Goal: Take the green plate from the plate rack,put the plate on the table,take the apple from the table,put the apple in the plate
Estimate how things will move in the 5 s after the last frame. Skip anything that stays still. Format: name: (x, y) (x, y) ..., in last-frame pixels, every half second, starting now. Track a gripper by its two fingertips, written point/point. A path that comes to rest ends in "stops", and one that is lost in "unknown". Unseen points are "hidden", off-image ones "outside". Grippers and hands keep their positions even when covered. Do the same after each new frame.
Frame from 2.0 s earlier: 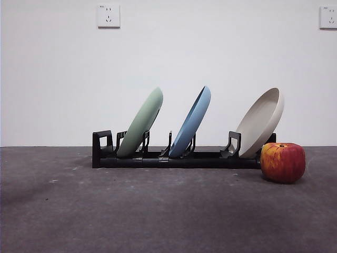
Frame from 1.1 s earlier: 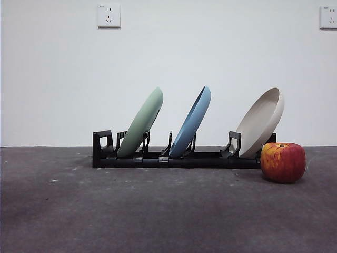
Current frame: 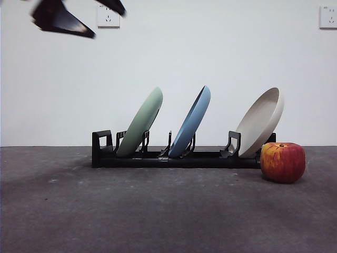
green plate: (140, 122) (140, 122) (141, 122) (143, 107) (134, 59) (119, 62) (149, 155) (162, 184) stops
left gripper: (95, 36)/(125, 14) (140, 88)/(168, 82) (155, 100)/(161, 95) (159, 91)/(158, 87) (150, 38)/(148, 34) (139, 43)/(138, 38) (167, 168)/(165, 156) (178, 217)/(180, 184) (177, 155)/(199, 123) (143, 11)/(170, 6) (127, 8)/(153, 1)
right gripper: outside outside outside outside outside outside outside outside outside (293, 62)/(329, 72) (263, 128)/(310, 134)

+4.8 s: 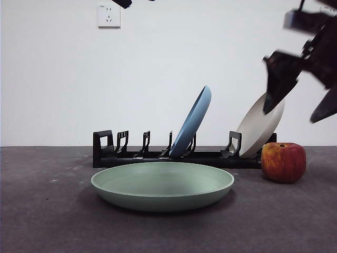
red apple: (283, 163) (283, 163) (283, 162) (245, 148) (182, 148) (179, 166) stops
left gripper: (128, 7)/(153, 0) (126, 9)/(152, 1) (125, 9)/(151, 2) (125, 9)/(151, 2) (125, 9)/(151, 2) (125, 9)/(151, 2) (125, 9)/(151, 2) (125, 9)/(151, 2) (123, 16)/(142, 9) (128, 15)/(136, 10) (130, 15)/(134, 11)
right gripper: (265, 113)/(312, 122) (260, 145)/(307, 150) (258, 165)/(304, 166) (222, 151)/(264, 152) (159, 151)/(201, 153) (155, 172)/(201, 171) (162, 137)/(212, 142) (246, 56)/(299, 82) outside outside outside

